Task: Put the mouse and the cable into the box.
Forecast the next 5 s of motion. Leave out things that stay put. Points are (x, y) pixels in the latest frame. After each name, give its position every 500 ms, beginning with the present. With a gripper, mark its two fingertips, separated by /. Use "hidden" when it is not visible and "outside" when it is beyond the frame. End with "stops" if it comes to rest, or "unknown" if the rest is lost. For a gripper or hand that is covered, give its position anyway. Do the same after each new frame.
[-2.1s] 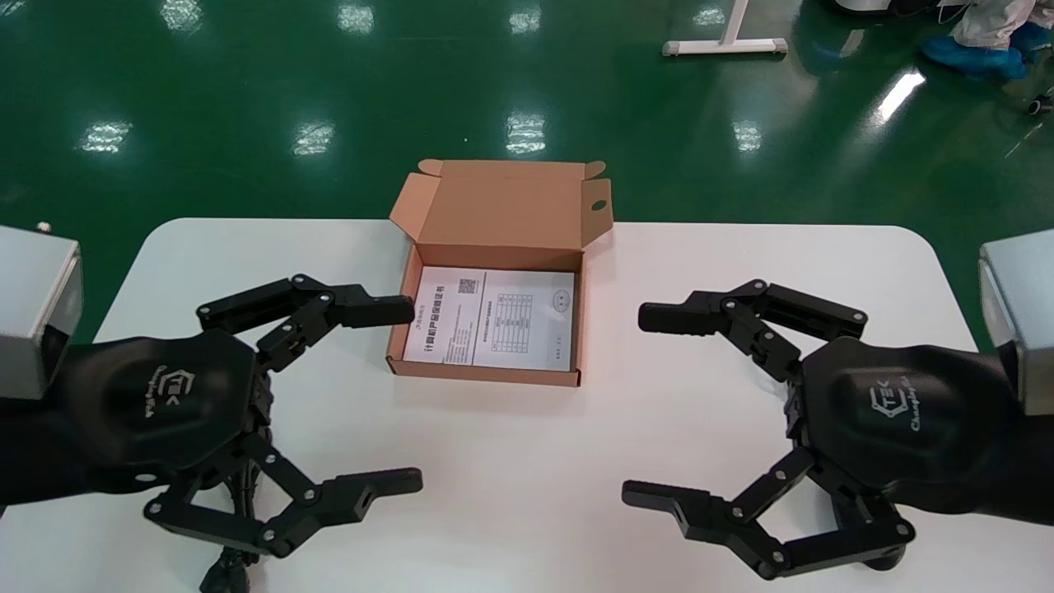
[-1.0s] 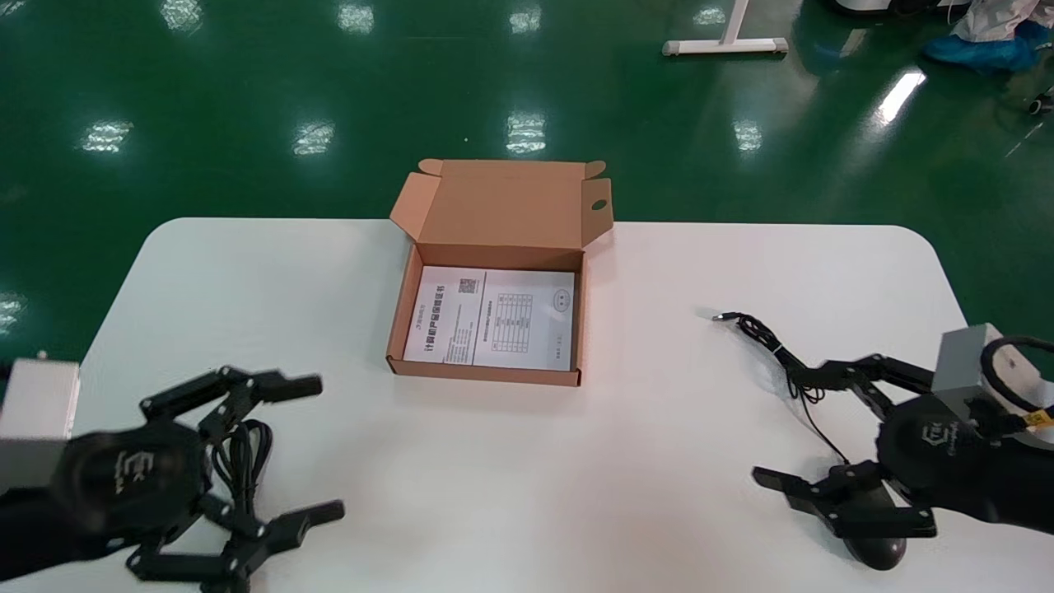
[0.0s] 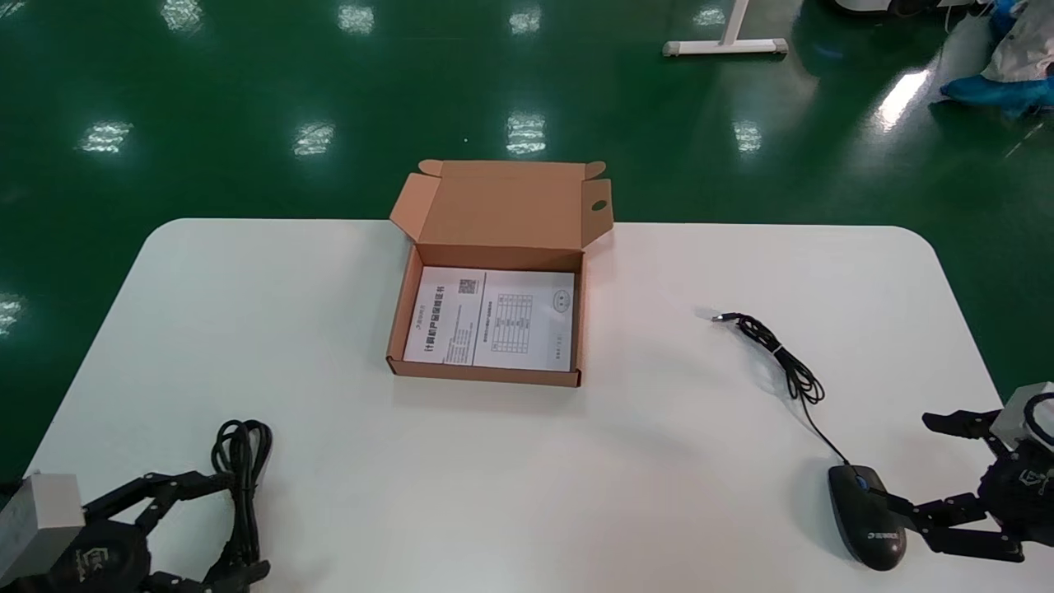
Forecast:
black wired mouse: (866, 516) (866, 516) (866, 516) (866, 516) (866, 516) (867, 515) (868, 514) (868, 514) (869, 510) (875, 510) (875, 439)
black bundled power cable: (240, 507) (240, 507) (240, 507) (240, 507) (244, 504) (226, 491) (227, 491) (227, 491) (227, 487) (239, 481) (245, 465)
robot's left gripper: (253, 574)/(229, 497) outside/(220, 530) outside/(203, 538) outside/(220, 555) outside/(231, 560) (241, 591)/(201, 529) (226, 582)/(183, 523) (223, 579)/(179, 522) (225, 575)/(185, 524) (222, 560)/(198, 530) (214, 533)/(203, 520)
robot's right gripper: (881, 491)/(924, 433) (875, 518)/(919, 463) (842, 515)/(885, 464) (828, 521)/(870, 469) (840, 534)/(882, 482) (847, 538)/(890, 487) (853, 540)/(897, 490) (849, 533)/(894, 484) (850, 533)/(890, 489) (853, 520)/(879, 491) (854, 445)/(880, 421)

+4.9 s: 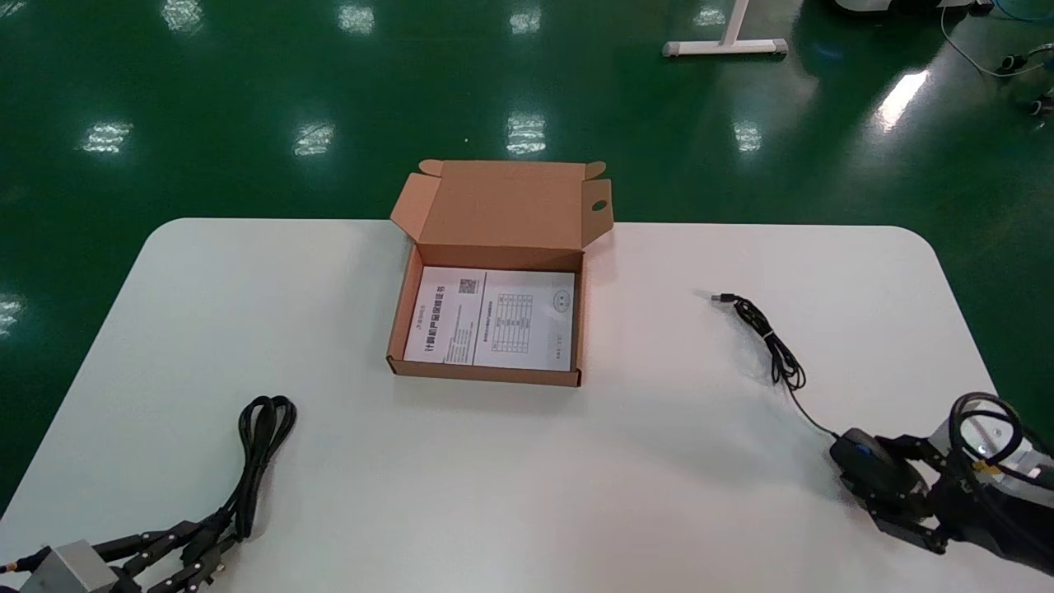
black wired mouse: (878, 468) (862, 324) (807, 234) (724, 178) (649, 174) (594, 244) (546, 298) (530, 299) (530, 324) (542, 328) (550, 321)
black bundled power cable: (247, 476) (236, 420) (239, 388) (251, 373) (258, 364) (257, 371) (258, 378) (269, 382) (273, 383) (293, 358) (373, 276)
robot's left gripper: (216, 541)/(204, 526) (203, 479)/(192, 468) (212, 415)/(199, 406) (244, 408)/(232, 399) (235, 416)/(222, 408) (236, 423)/(222, 414) (236, 432)/(222, 424) (247, 432)/(234, 424) (254, 436)/(241, 427) (253, 413)/(241, 404) (298, 322)/(286, 311)
robot's right gripper: (854, 467)/(879, 443) (838, 326)/(867, 301) (788, 166)/(820, 134) (714, 98)/(743, 56) (629, 194)/(649, 148) (566, 286)/(577, 241) (536, 301)/(544, 260) (514, 309)/(521, 272) (517, 332)/(524, 296) (519, 336)/(527, 293) (565, 304)/(581, 244)

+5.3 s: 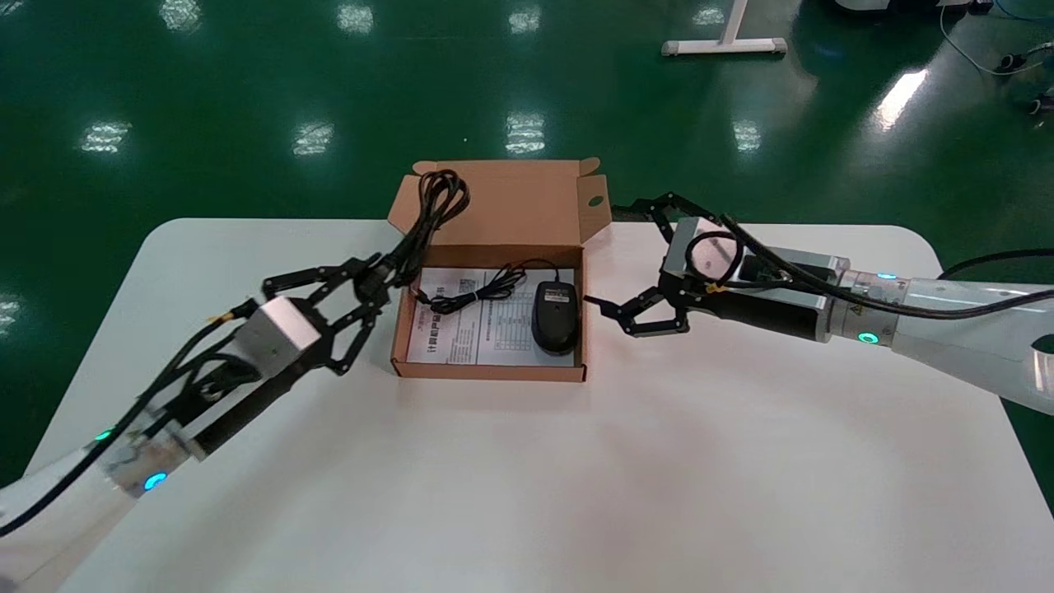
black bundled power cable: (422, 227) (456, 259) (485, 286) (490, 295) (474, 296) (462, 298) stops
robot's left gripper: (384, 284)/(374, 273) (446, 283)/(438, 271) (449, 326)/(443, 312) (455, 335)/(449, 322) (435, 327)/(429, 315) (433, 324)/(425, 309) (421, 268)/(396, 235) (401, 248)/(359, 190) (390, 251)/(347, 174) (394, 294)/(361, 200) (404, 414)/(392, 290)
robot's right gripper: (591, 289)/(612, 223) (592, 289)/(614, 222) (592, 289)/(614, 222) (592, 289)/(614, 222) (592, 289)/(614, 222) (593, 289)/(614, 222) (586, 237)/(615, 168) (601, 203)/(641, 130) (631, 205)/(677, 125) (647, 248)/(688, 157) (650, 367)/(672, 252)

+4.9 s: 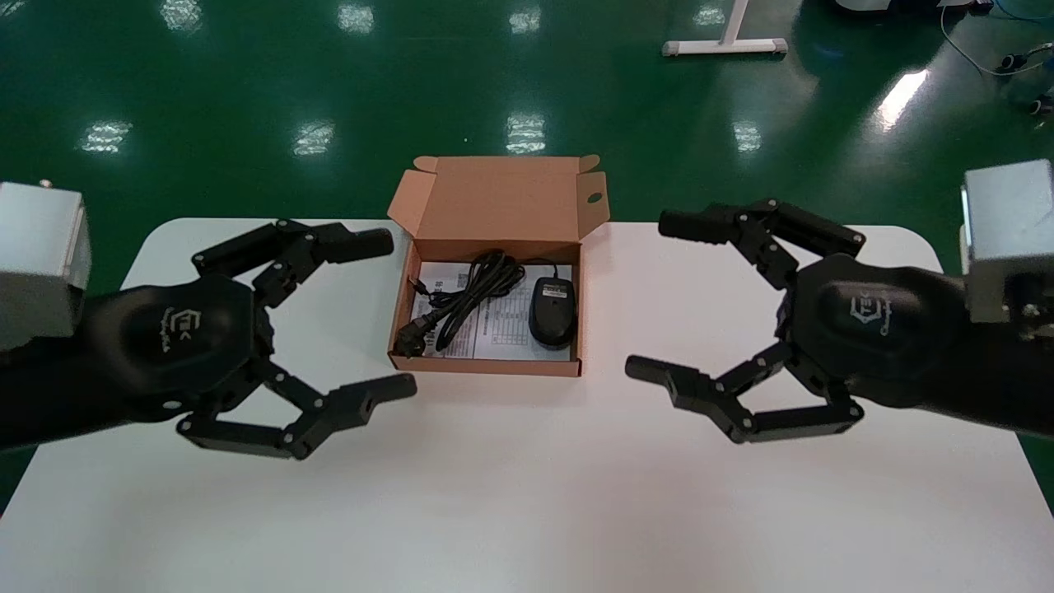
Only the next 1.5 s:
robot's left gripper: (402, 384)/(386, 267) (407, 495)/(407, 351) (406, 488)/(406, 347) (406, 483)/(404, 343)
robot's right gripper: (650, 335)/(677, 227) (649, 477)/(657, 338) (650, 467)/(659, 330) (650, 458)/(660, 324)

